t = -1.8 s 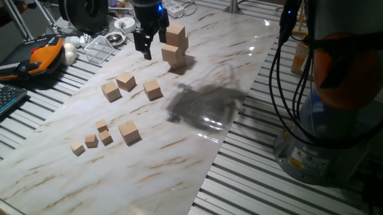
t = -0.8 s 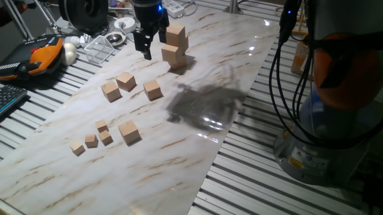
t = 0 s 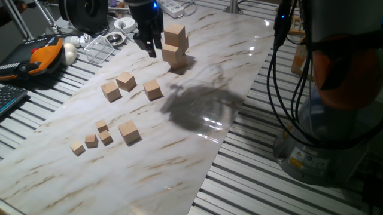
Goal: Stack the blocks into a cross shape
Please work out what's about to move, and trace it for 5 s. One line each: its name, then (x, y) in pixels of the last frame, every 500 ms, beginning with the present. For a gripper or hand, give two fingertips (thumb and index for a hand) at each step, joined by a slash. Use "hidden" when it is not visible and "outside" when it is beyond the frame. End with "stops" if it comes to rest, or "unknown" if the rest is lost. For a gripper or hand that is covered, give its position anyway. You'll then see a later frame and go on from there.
gripper: (153, 55)/(159, 47) (156, 52)/(156, 51) (156, 52)/(156, 52) (156, 56)/(156, 56) (154, 60)/(154, 60) (152, 62)/(152, 62) (150, 63)/(150, 63) (148, 63)/(148, 63) (143, 58)/(143, 58) stops

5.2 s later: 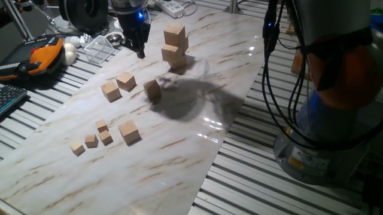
wooden cube: (111, 91) (112, 92) (115, 94) (118, 103) stops
wooden cube: (126, 82) (126, 82) (126, 85) (127, 95) stops
human hand: outside (105, 87)/(119, 91) (111, 87)/(124, 91) (114, 96)/(129, 97) (84, 99)/(97, 102) (106, 97)/(120, 97) (108, 97)/(122, 97) (88, 93)/(104, 92) (35, 84)/(52, 83) outside outside
gripper: (141, 55)/(141, 55) (143, 53)/(143, 53) (142, 51)/(142, 51) (143, 48)/(143, 48) (144, 48)/(144, 48) (143, 48)/(143, 48) (142, 47)/(142, 47) (142, 47)/(142, 47) (142, 48)/(142, 48) (140, 48)/(140, 48) (139, 50)/(139, 50)

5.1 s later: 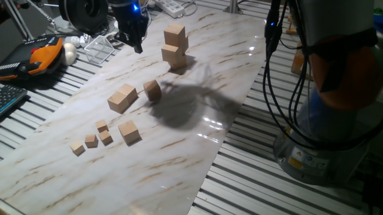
human hand: outside outside outside (85, 93)/(103, 94) (106, 92)/(122, 92) (114, 93)/(129, 93) (113, 93)/(127, 95) (111, 94)/(124, 96) (107, 96)/(120, 99) (65, 93)/(76, 96) (3, 85)/(12, 87)
gripper: (139, 50)/(139, 50) (136, 56)/(139, 53) (136, 53)/(140, 50) (140, 43)/(140, 43) stops

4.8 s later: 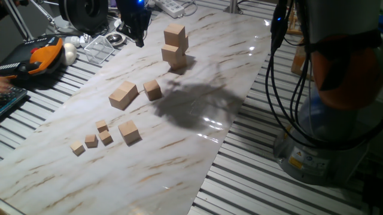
gripper: (140, 45)/(140, 45) (140, 43)/(140, 43) (140, 44)/(140, 44) (137, 51)/(137, 51) (137, 65)/(137, 65) (137, 70)/(137, 70) (137, 70)/(137, 70) (137, 70)/(137, 70) (137, 71)/(137, 71) (135, 73)/(135, 73) (134, 74)/(134, 74)

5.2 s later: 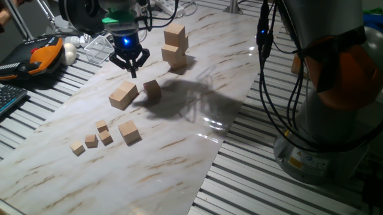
gripper: (133, 75)/(133, 75) (131, 81)/(131, 81) (132, 80)/(132, 80) (130, 81)/(131, 81) (123, 80)/(133, 83) (118, 79)/(134, 85) (119, 81)/(130, 86) (118, 80)/(131, 86) (117, 82)/(132, 89) stops

